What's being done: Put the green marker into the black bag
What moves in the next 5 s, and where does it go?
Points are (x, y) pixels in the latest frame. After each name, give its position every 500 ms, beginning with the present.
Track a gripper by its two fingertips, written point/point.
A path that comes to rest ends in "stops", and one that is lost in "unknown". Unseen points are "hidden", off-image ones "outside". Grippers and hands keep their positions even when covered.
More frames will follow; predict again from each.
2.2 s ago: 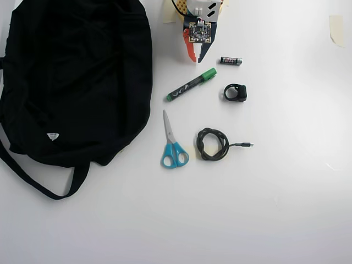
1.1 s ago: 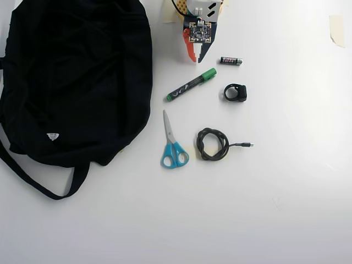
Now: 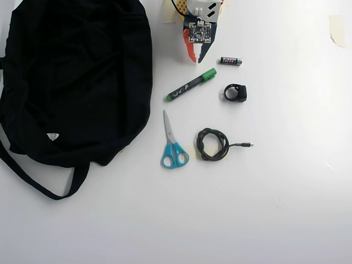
gripper: (202, 64)/(202, 64) (202, 74)/(202, 74) (213, 79)/(213, 79) (224, 95)/(224, 95) (230, 121)/(230, 121) (228, 147)/(228, 147) (230, 148)/(230, 148) (223, 148)/(223, 148) (220, 138)/(220, 138) (213, 99)/(213, 99) (211, 85)/(211, 85)

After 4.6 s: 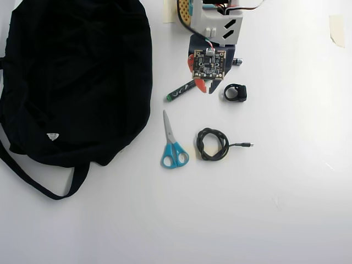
gripper: (212, 94)/(212, 94) (211, 83)/(211, 83) (211, 81)/(211, 81) (211, 80)/(211, 80) (210, 75)/(209, 75) (209, 74)/(204, 75) (210, 82)/(201, 84) (212, 88)/(197, 90) (211, 92)/(197, 95) (209, 96)/(195, 98) (205, 97)/(191, 98)

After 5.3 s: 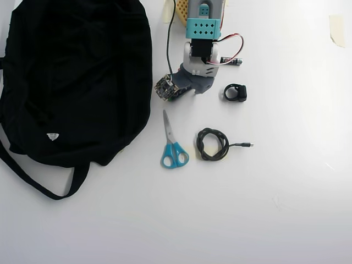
green-capped black marker: (191, 85) (195, 90) (195, 90) (196, 91) (197, 91) (188, 82) (142, 68) (85, 41) (88, 56) stops
gripper: (204, 97)/(197, 98) (204, 97)/(201, 97) (206, 98)/(202, 98) (206, 98)/(203, 99) (206, 97)/(203, 98) (200, 91)/(196, 92) (158, 86)/(154, 86) (101, 76)/(97, 74) (124, 81)/(107, 75) (204, 79)/(204, 80) (212, 68)/(212, 68)

